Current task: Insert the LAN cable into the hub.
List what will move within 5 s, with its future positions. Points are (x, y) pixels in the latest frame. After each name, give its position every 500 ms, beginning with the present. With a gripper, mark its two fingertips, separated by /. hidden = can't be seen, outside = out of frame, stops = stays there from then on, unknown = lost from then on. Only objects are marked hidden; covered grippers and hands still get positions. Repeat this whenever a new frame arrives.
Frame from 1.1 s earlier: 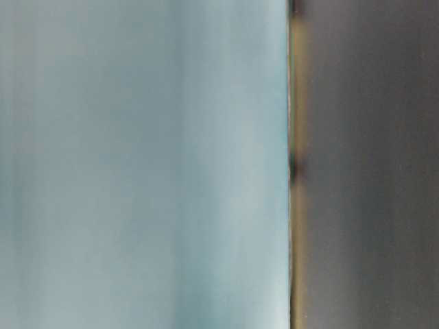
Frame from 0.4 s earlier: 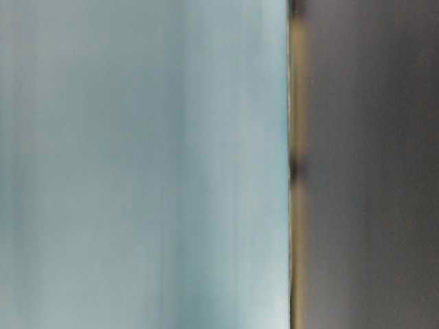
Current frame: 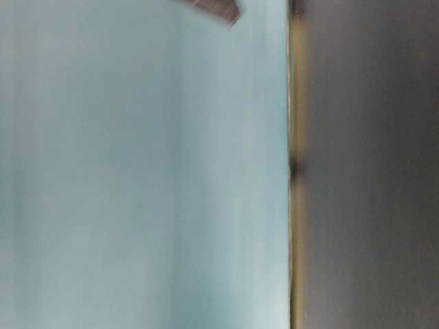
grey USB hub: hidden hidden hidden hidden hidden (375, 280) (369, 282) (360, 278) (350, 272) (352, 264) (356, 256)
blue LAN cable: hidden hidden hidden hidden hidden hidden hidden hidden (420, 93) (413, 98) (416, 98)
left gripper: outside outside outside (438, 304)/(438, 320) (415, 300)/(422, 315) (375, 295)/(393, 306) (359, 297)/(380, 311) (350, 293)/(371, 308) (341, 286)/(362, 302) (341, 278)/(362, 293) (344, 268)/(366, 282)
right gripper: (236, 20)/(233, 17) (248, 34)/(244, 31) (219, 45)/(217, 40) (220, 44)/(218, 39) (263, 47)/(268, 39) (337, 52)/(354, 40) (418, 94)/(425, 81) (428, 111)/(436, 105) (418, 120)/(433, 121) (401, 145)/(414, 148) (405, 142)/(418, 145)

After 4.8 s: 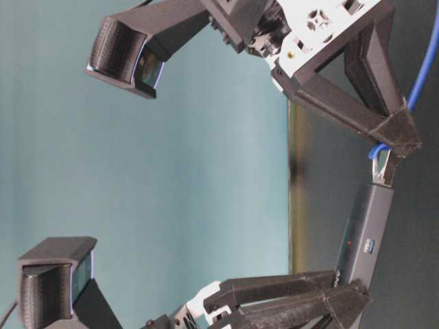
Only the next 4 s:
grey USB hub: (357, 263) (355, 243) (346, 237) (346, 240) (360, 254) (367, 262) hidden hidden hidden
blue LAN cable: (413, 99) (420, 98) (416, 104) (407, 101) (406, 98) (416, 111) hidden hidden hidden
left gripper: (345, 276)/(367, 291) (343, 252)/(364, 266) (335, 244)/(355, 257) (337, 245)/(357, 257) (350, 259)/(373, 273) (358, 270)/(388, 291) (361, 278)/(409, 313) (333, 322)/(374, 328) outside
right gripper: (400, 147)/(413, 150) (413, 133)/(427, 137) (403, 139)/(417, 144) (392, 145)/(405, 149) (397, 110)/(414, 103) (418, 56)/(438, 34) outside outside outside

